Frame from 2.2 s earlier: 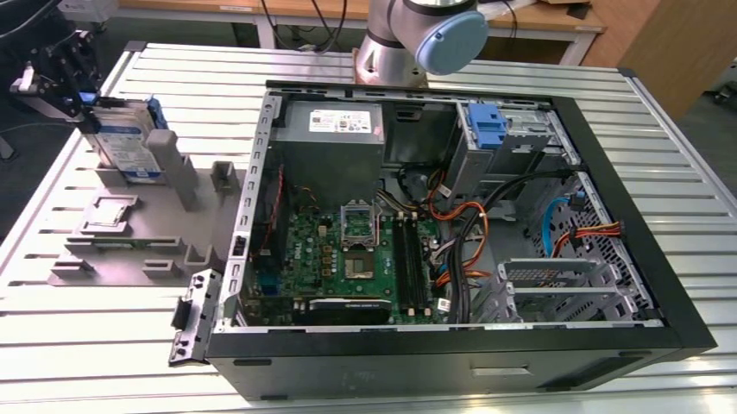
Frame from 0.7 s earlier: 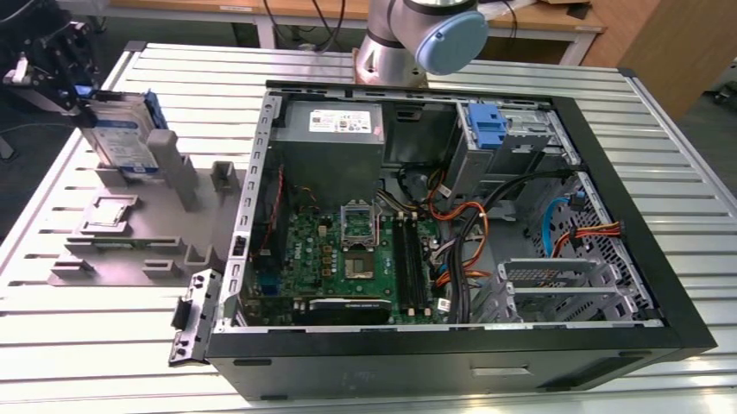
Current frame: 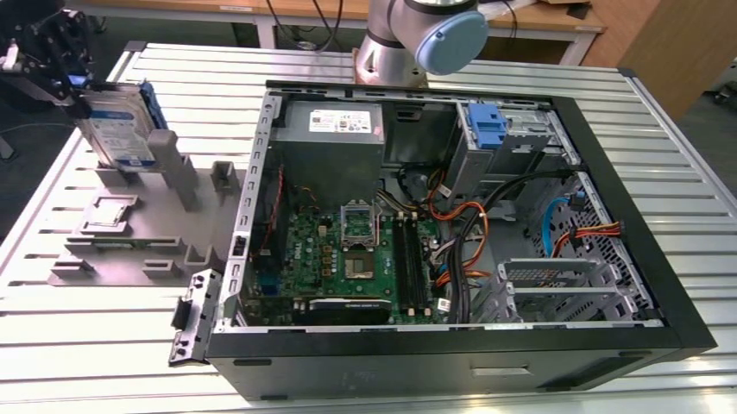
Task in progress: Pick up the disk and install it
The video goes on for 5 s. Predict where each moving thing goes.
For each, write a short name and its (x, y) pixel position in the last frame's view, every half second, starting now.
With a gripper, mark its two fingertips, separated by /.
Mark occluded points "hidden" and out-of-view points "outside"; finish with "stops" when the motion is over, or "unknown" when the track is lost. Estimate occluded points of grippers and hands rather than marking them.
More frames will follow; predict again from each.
hard disk in blue caddy: (123, 127) (120, 120) (116, 113) (113, 107) (112, 105) (112, 103) stops
black robot gripper: (82, 114)/(89, 99) (76, 106)/(84, 91) (70, 98)/(78, 83) (64, 91)/(73, 76) (63, 89)/(71, 74) (62, 88)/(70, 73) stops

